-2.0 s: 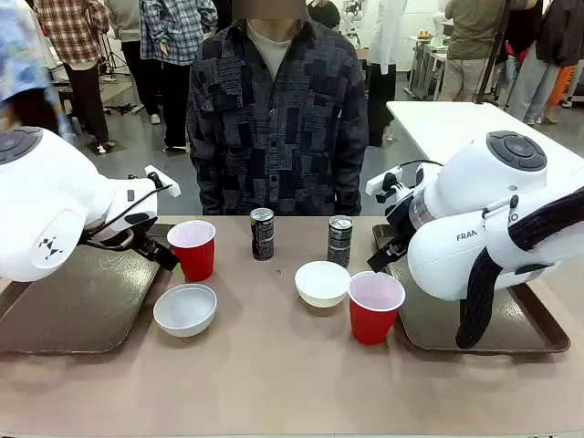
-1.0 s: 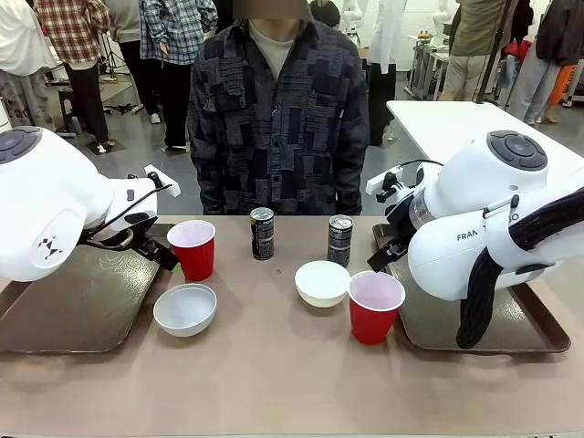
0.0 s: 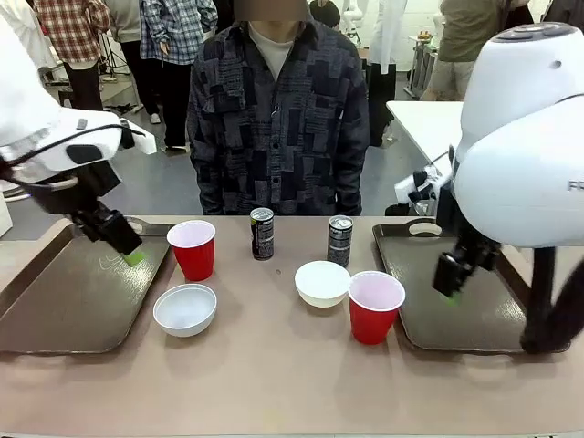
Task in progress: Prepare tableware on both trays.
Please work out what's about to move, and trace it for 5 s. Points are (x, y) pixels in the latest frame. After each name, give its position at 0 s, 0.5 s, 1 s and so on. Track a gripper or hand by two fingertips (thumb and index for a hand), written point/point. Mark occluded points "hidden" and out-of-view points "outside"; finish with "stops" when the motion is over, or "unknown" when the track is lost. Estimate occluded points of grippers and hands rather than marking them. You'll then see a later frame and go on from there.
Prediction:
black drink can: (262, 234) (262, 234) (262, 234) (262, 234) (262, 234) (262, 234) (262, 234) (262, 234) (261, 234) (257, 157) (254, 135)
hand on the left: outside outside outside outside outside (215, 199)/(214, 208) (242, 204)/(231, 225) (279, 214)/(268, 236) (278, 226)/(266, 239) (280, 158)/(269, 171) (276, 136)/(269, 143)
robot's left gripper: (136, 260)/(102, 237) (129, 264)/(92, 240) (112, 233)/(82, 232) (34, 202)/(11, 233) outside outside stops
robot's right gripper: (482, 266)/(447, 297) (502, 278)/(465, 313) (533, 283)/(504, 297) outside outside outside outside outside outside outside (506, 177)/(457, 165)

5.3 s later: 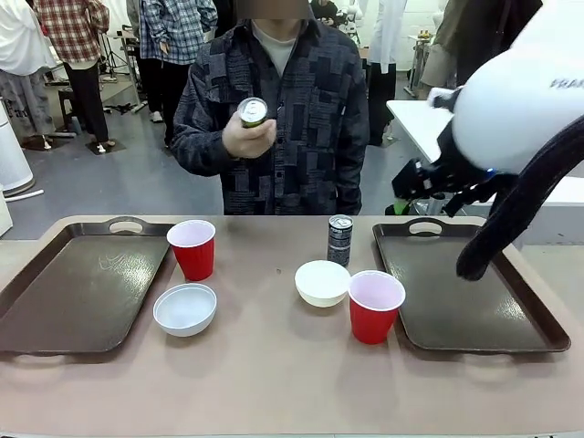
black drink can: (252, 122) (154, 180) (74, 228) (69, 237) stops
white bowl: (322, 284) (322, 284) (322, 284) (322, 284) (322, 284) (322, 284) (323, 283) (319, 275) (325, 250) (381, 232) (449, 217)
hand on the left: (274, 122)/(269, 127) (169, 179)/(151, 180) (83, 228)/(55, 225) (78, 232)/(58, 228) (93, 200)/(89, 196) outside outside outside outside outside outside
robot's right gripper: (447, 213)/(399, 209) (440, 215)/(393, 212) (403, 228)/(357, 231) (382, 263)/(340, 273) (379, 261)/(337, 270) (358, 264)/(333, 269) (351, 270)/(332, 274) (341, 267)/(339, 268) (349, 250)/(348, 250) (398, 198)/(396, 198) (479, 212)/(477, 212)

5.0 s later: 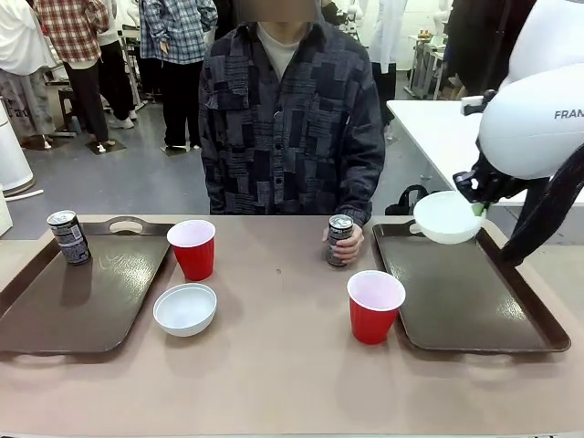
black drink can: (339, 241) (382, 220) (422, 218) (443, 237) stops
white bowl: (449, 217) (452, 231) (477, 238) (511, 246) (491, 260) (466, 271) (452, 280) (445, 286) stops
hand on the left: outside outside outside outside outside outside outside outside outside (205, 200)/(173, 201) (209, 215)/(172, 221)
hand on the right: (324, 238)/(338, 244) (365, 220)/(383, 220) (406, 221)/(428, 217) (427, 243)/(455, 240) (429, 214)/(448, 210) outside outside outside outside outside outside
robot's right gripper: (479, 212)/(477, 212) (479, 213)/(477, 213) (498, 235)/(495, 235) (550, 233)/(547, 233) (529, 248)/(527, 249) (488, 266)/(486, 267) (475, 271)/(474, 272) (485, 276)/(454, 279) (496, 272)/(464, 277) (524, 244)/(476, 251) (524, 234)/(474, 242)

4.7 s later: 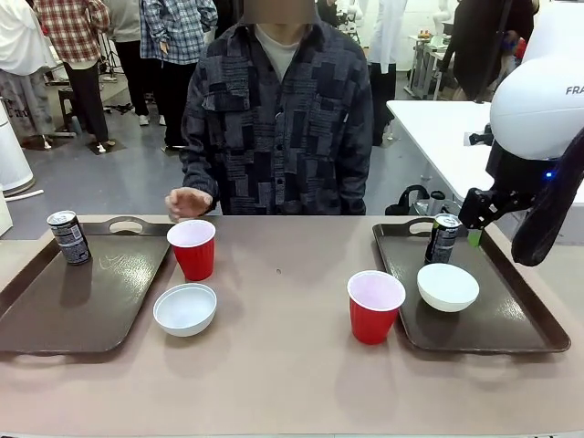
red plastic cup: (193, 250) (193, 250) (203, 228) (229, 174) (255, 120) (241, 154) (226, 188) (171, 226) (101, 254) (97, 255) (96, 255)
hand on the left: (205, 200)/(173, 201) (212, 225)/(172, 234) (226, 223)/(184, 236) (254, 178)/(219, 191) (282, 133)/(253, 146) (263, 158)/(231, 172) (243, 183)/(209, 198) (191, 218)/(155, 225) (135, 235)/(106, 230) (147, 203)/(136, 200) outside
robot's left gripper: outside outside outside (92, 189)/(45, 201) (161, 216)/(118, 217) (184, 248)/(143, 246) (185, 280)/(144, 275) (175, 285)/(133, 278) (111, 324)/(66, 304) (125, 306)/(78, 294) (166, 294)/(122, 285)
robot's right gripper: (525, 235)/(475, 243) (524, 234)/(474, 242) (520, 237)/(471, 239) outside/(573, 164) outside outside stops

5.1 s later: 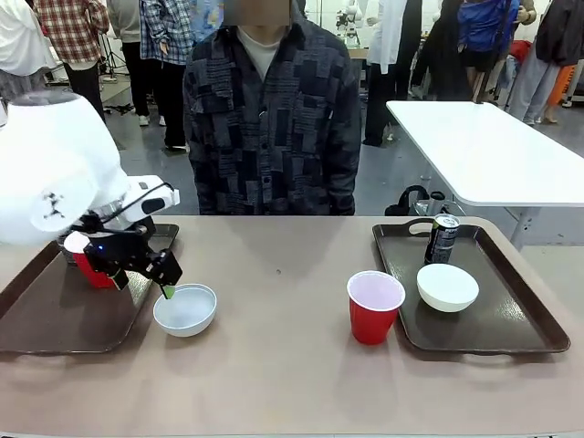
red plastic cup: (375, 307) (375, 307) (375, 307) (375, 307) (375, 307) (375, 307) (375, 307) (377, 307) (342, 258) (276, 142) (280, 121)
pale grey bowl: (185, 309) (185, 309) (185, 309) (185, 309) (186, 309) (191, 306) (182, 273) (135, 256) (92, 249) (90, 266) (97, 289)
hand on the right: outside outside outside outside outside (324, 209)/(328, 216) (344, 265)/(385, 270) (349, 295)/(403, 307) (325, 247)/(357, 270) (285, 135)/(258, 166) (300, 116)/(267, 140)
robot's left gripper: (169, 295)/(126, 286) (172, 296)/(130, 287) (180, 305)/(139, 295) (184, 312)/(158, 306) (177, 311)/(163, 308) (171, 304)/(169, 304) (164, 275)/(162, 275) (112, 257)/(110, 257) (66, 250)/(64, 250) (67, 269)/(64, 269) (75, 298)/(73, 298)

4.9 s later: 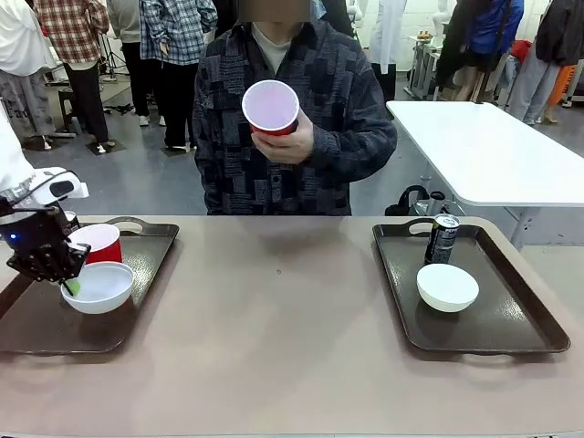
red plastic cup: (271, 113) (315, 152) (360, 190) (404, 229) stops
pale grey bowl: (97, 287) (97, 295) (97, 302) (97, 309) stops
hand on the right: (294, 109)/(255, 134) (326, 144)/(313, 163) (358, 178)/(370, 193) (390, 213)/(427, 222) outside outside outside outside outside outside outside
robot's left gripper: (74, 293)/(72, 293) (86, 306)/(65, 307) (89, 284)/(57, 286) (97, 259)/(51, 261) (98, 251)/(49, 252) (97, 253)/(48, 254) (97, 253)/(48, 254) (97, 252)/(48, 254) (34, 171)/(11, 202) outside outside

